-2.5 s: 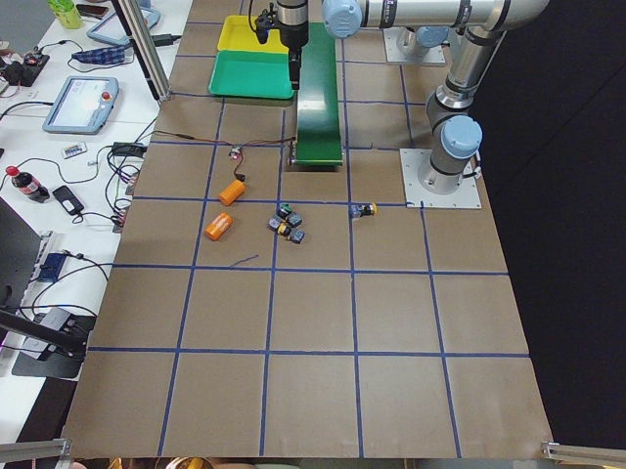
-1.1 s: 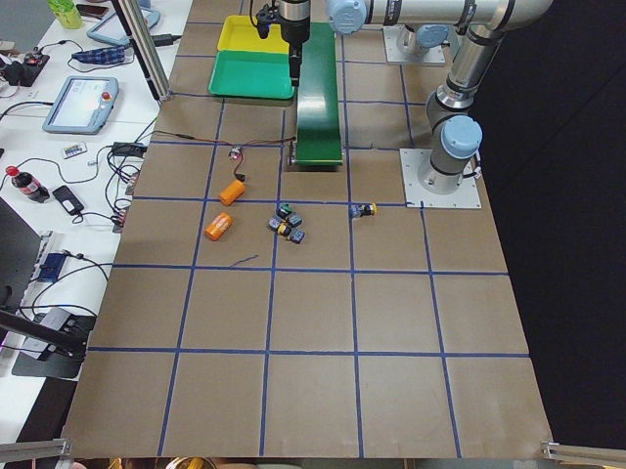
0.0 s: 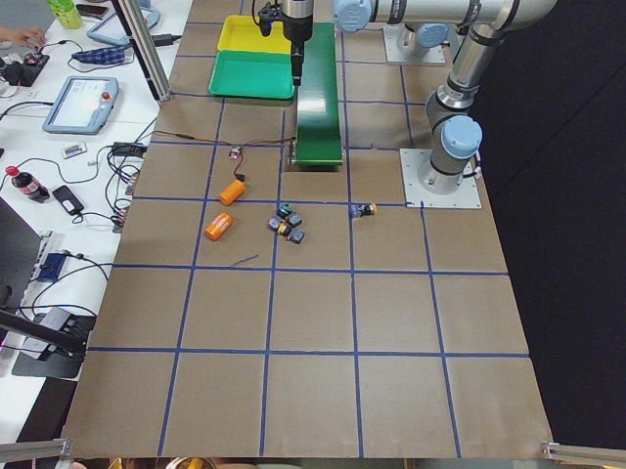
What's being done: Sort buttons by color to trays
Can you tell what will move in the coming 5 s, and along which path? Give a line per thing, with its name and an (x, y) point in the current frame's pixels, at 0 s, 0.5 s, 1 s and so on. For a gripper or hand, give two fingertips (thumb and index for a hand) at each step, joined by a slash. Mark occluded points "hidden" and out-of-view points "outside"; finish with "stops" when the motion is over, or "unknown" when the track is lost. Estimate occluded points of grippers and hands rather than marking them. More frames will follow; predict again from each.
person's hand: (32, 47)/(43, 45) (32, 47)/(43, 45) (32, 47)/(43, 46) (30, 48)/(40, 44) (26, 50)/(36, 44) (21, 59)/(26, 58) (20, 59)/(26, 58) (19, 57)/(25, 56) (19, 47)/(25, 43) (18, 37)/(25, 31) (17, 42)/(25, 36)
robot's left gripper: (297, 86)/(298, 67) (294, 93)/(295, 75) (283, 113)/(282, 93) (260, 153)/(264, 131) (235, 194)/(244, 172) (218, 210)/(230, 189) (217, 220)/(230, 199) (216, 227)/(229, 206) (214, 233)/(227, 212) stops

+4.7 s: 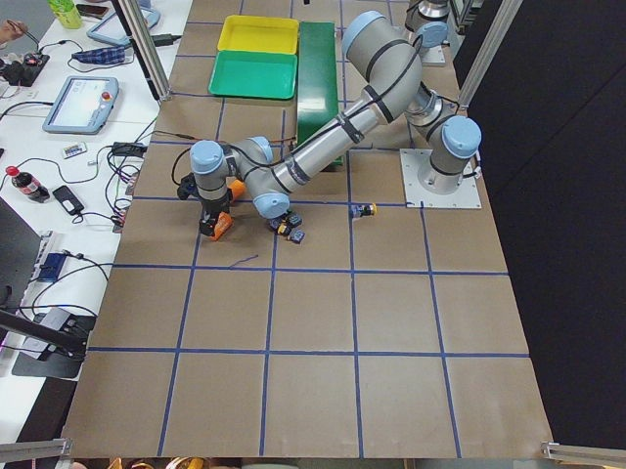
orange cylinder with white print: (219, 226) (219, 226) (219, 226) (233, 204) (258, 163) (285, 136) (309, 135) (315, 138) (321, 142) (318, 139) (316, 135)
person's hand: (18, 34)/(25, 27) (17, 45)/(25, 40) (17, 56)/(25, 52) (17, 61)/(24, 58) stops
robot's left gripper: (213, 235)/(226, 214) (212, 236)/(226, 215) (213, 237)/(226, 216) (213, 228)/(225, 209) (236, 176)/(244, 155) (292, 145)/(290, 126) (316, 144)/(313, 126) (322, 151)/(320, 132) (322, 149)/(319, 129) (294, 137)/(293, 117) (250, 162)/(257, 141)

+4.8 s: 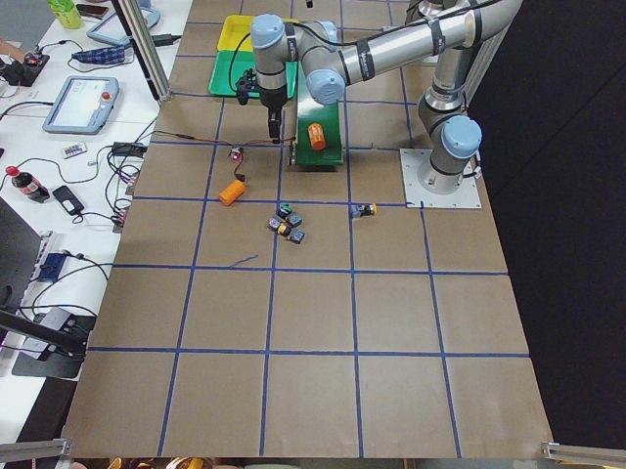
orange cylinder with white print: (316, 136) (316, 133) (316, 130) hidden hidden hidden hidden (315, 111) (315, 109) (315, 106) (315, 103)
plain orange cylinder: (232, 192) (232, 192) (232, 192) (232, 192) (232, 192) (232, 192) (233, 192) (234, 192) (237, 188) (240, 185) (243, 181)
robot's left gripper: (270, 149)/(273, 128) (228, 178)/(238, 158) (216, 190)/(229, 170) (222, 194)/(234, 174) (224, 196)/(236, 176) (224, 197)/(236, 177) (223, 197)/(235, 177) (225, 198)/(237, 178) (226, 200)/(238, 180) (231, 204)/(242, 184) (236, 196)/(244, 175)
robot's right gripper: (310, 8)/outside (310, 8)/outside (310, 7)/outside (310, 6)/outside (310, 6)/outside (311, 6)/outside (318, 9)/outside (328, 12)/outside (342, 15)/(341, 2) (360, 22)/(359, 9) (375, 32)/(373, 19)

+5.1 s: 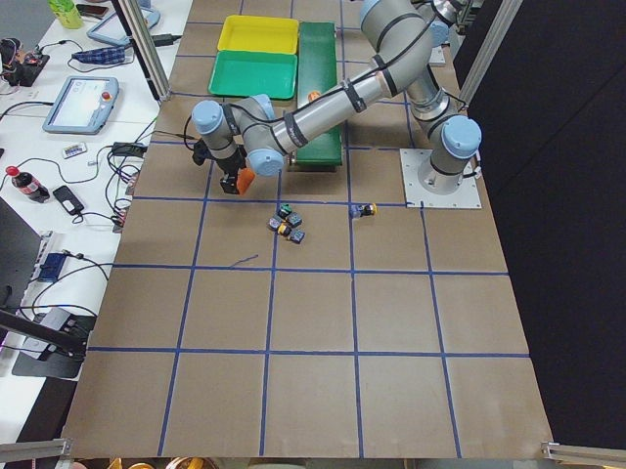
orange cylinder with white print: (315, 103) hidden hidden (315, 94) (315, 91) (315, 88) (315, 85) hidden hidden (315, 75) (315, 73)
plain orange cylinder: (244, 181) (269, 150) (289, 144) (308, 141) (314, 142) (314, 140) (314, 137) (314, 134) (314, 130) (315, 125) (314, 122)
robot's left gripper: (238, 193)/(245, 172) (267, 161)/(270, 139) (310, 154)/(308, 133) (314, 151)/(311, 132) (312, 151)/(309, 132) (313, 150)/(310, 130) (298, 142)/(295, 120) (288, 174)/(280, 151) (280, 202)/(271, 180) (282, 213)/(274, 198) (285, 219)/(276, 205)
robot's right gripper: (375, 33)/(372, 20) (365, 27)/(363, 12) (361, 25)/(359, 10) (354, 26)/(352, 11) (353, 29)/(340, 16) (355, 32)/(335, 26) (349, 37)/(328, 36) (339, 39)/(318, 39) (333, 41)/(312, 42) stops

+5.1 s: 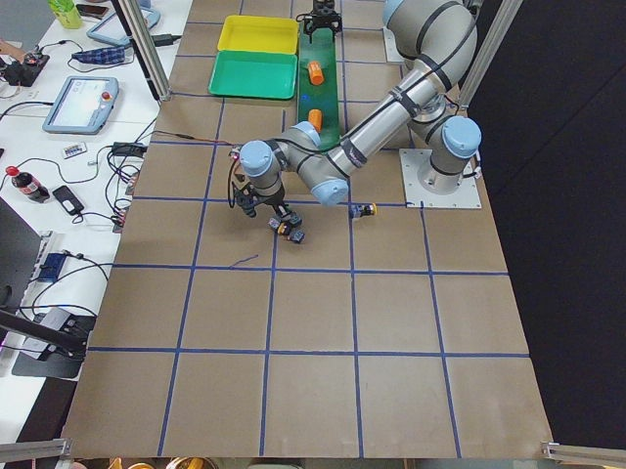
orange cylinder with white print: (315, 72) (315, 70) (315, 67) hidden hidden hidden hidden hidden hidden hidden (315, 46)
plain orange cylinder: (314, 121) (314, 119) (314, 116) (314, 112) (315, 108) (315, 105) hidden hidden hidden hidden hidden
green push button: (279, 217) (280, 218) (281, 219) (284, 203) (291, 177) (298, 151) (304, 146) (310, 146) (314, 144) (314, 139) (314, 135)
robot's left gripper: (286, 219)/(276, 205) (291, 219)/(281, 205) (290, 217)/(284, 208) (288, 214)/(281, 205) (287, 181)/(282, 172) (304, 150)/(302, 140) (316, 147)/(316, 137) (317, 145)/(317, 135) (313, 144)/(314, 124) (297, 154)/(296, 132) (323, 198)/(319, 173)

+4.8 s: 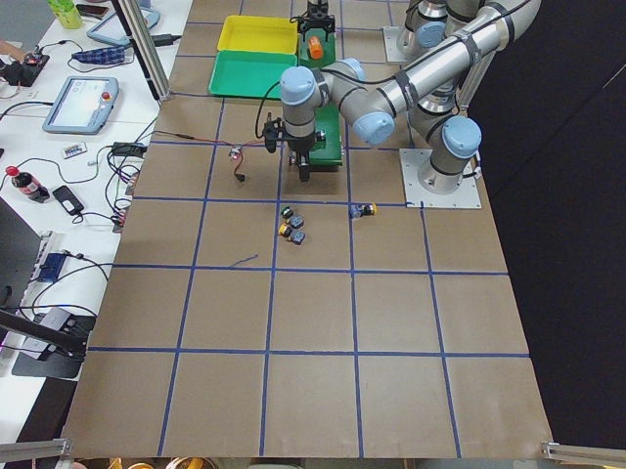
orange cylinder with white print: (315, 47) (315, 45) (315, 42) (315, 40) (315, 38) (315, 36) (315, 34) (315, 32) (315, 29) stops
plain orange cylinder: hidden hidden (317, 86) (317, 84) (317, 81) (317, 78) (317, 75) hidden hidden hidden (317, 63)
green push button: (314, 137) (314, 133) (314, 130) (314, 126) (314, 123) (314, 120) hidden hidden hidden hidden hidden
yellow push button: (363, 210) (363, 210) (363, 210) (363, 210) (362, 210) (360, 209) (325, 191) (311, 172) (306, 153) (307, 145) (314, 148)
robot's left gripper: (305, 181)/(303, 157) (341, 208)/(336, 184) (357, 215)/(351, 191) (361, 219)/(355, 196) (362, 220)/(357, 202) (354, 216)/(352, 208) (316, 197)/(315, 189) (292, 162)/(293, 153) (295, 147)/(296, 139) (306, 150)/(306, 142) (311, 151)/(311, 142)

